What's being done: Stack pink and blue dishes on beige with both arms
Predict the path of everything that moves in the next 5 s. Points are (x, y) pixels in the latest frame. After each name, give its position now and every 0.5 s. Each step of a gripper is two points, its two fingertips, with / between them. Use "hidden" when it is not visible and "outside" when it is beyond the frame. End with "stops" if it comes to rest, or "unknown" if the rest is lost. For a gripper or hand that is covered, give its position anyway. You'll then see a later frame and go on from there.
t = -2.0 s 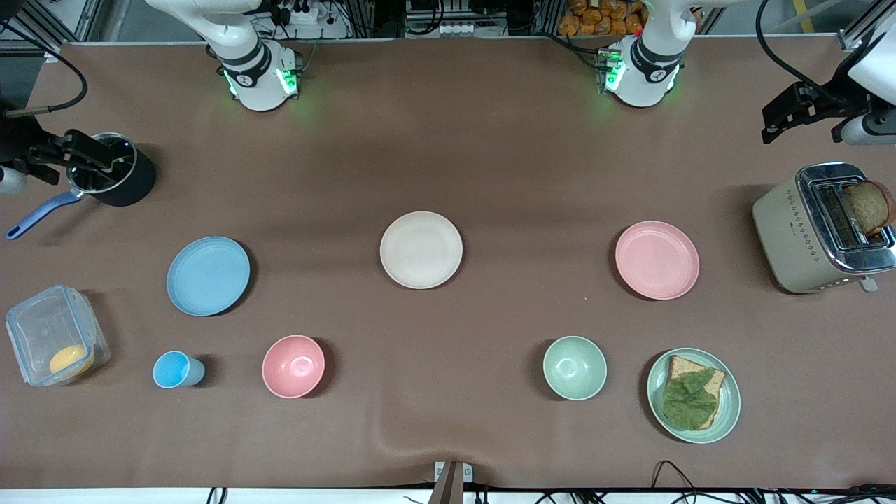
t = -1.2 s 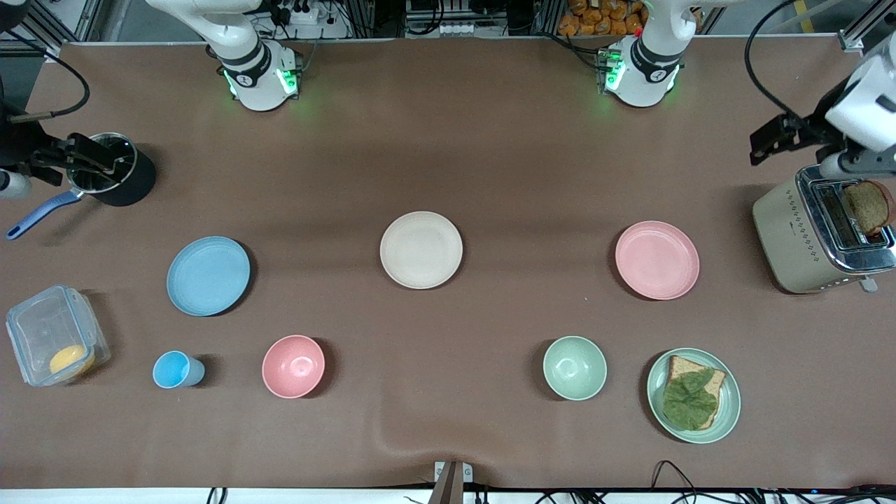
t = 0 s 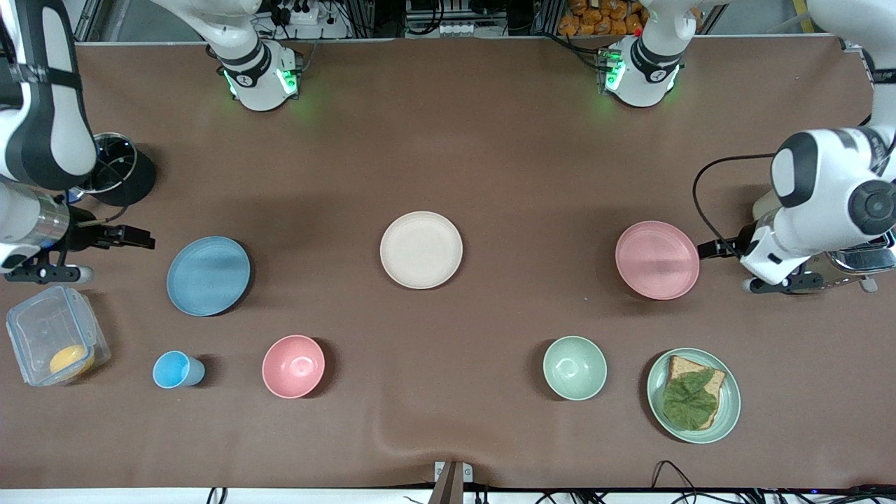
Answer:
blue plate: (209, 276) (209, 276) (209, 276) (208, 276) (206, 274) (202, 274) (198, 272) (205, 260) (218, 247) (231, 239) (259, 241)
pink plate: (657, 260) (657, 260) (657, 260) (656, 262) (653, 271) (617, 264) (576, 256) (498, 249) (452, 247) (430, 247) (424, 248)
robot's left gripper: (703, 255)/(744, 250) (683, 270)/(717, 266) (683, 267)/(713, 262) (683, 266)/(704, 263) (690, 266)/(694, 266) (672, 267)/(674, 267) (616, 250)/(618, 250) (531, 238)/(533, 238) (483, 232)/(485, 232) (463, 229)/(465, 229) (456, 231)/(457, 230)
robot's right gripper: (110, 244)/(151, 244) (136, 258)/(174, 257) (148, 274)/(183, 271) (155, 274)/(185, 272) (172, 274)/(177, 274) (170, 274)/(174, 274) (153, 271)/(155, 270) (165, 258)/(167, 258) (181, 244)/(182, 244) (189, 239)/(191, 239) (223, 239)/(224, 239)

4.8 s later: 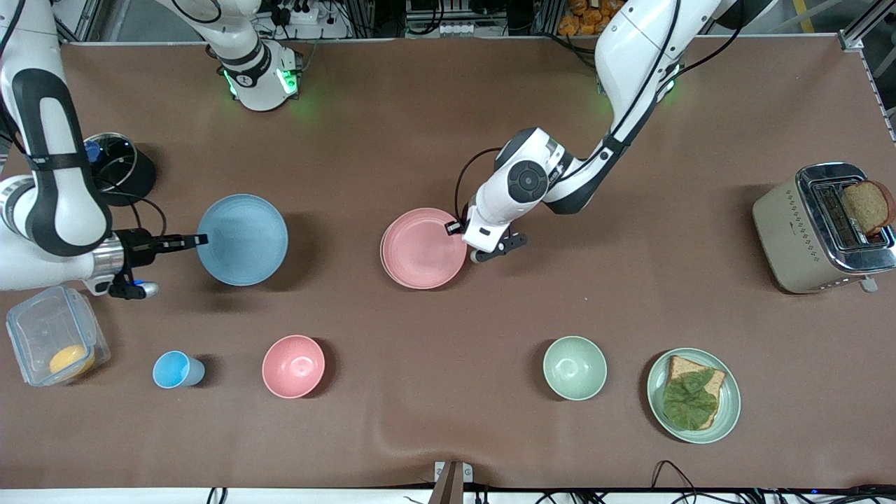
blue plate: (242, 239) (295, 243) (334, 243) (373, 242) (411, 241) (417, 243) (419, 247) stops
robot's left gripper: (457, 230)/(459, 229) (447, 235)/(460, 230) (476, 259)/(509, 243) (590, 251)/(635, 240) (670, 213)/(725, 210) (718, 198)/(777, 198) (727, 187)/(785, 186) (734, 177)/(794, 176) (735, 173)/(794, 172) stops
robot's right gripper: (205, 238)/(206, 238) (258, 238)/(259, 238) (280, 236)/(282, 237) (337, 231)/(339, 232) (375, 226)/(377, 227) (380, 227)/(382, 227) (384, 232)/(386, 233) (363, 227)/(387, 235) (283, 236)/(317, 242) (172, 241)/(219, 235) (76, 189)/(131, 179)

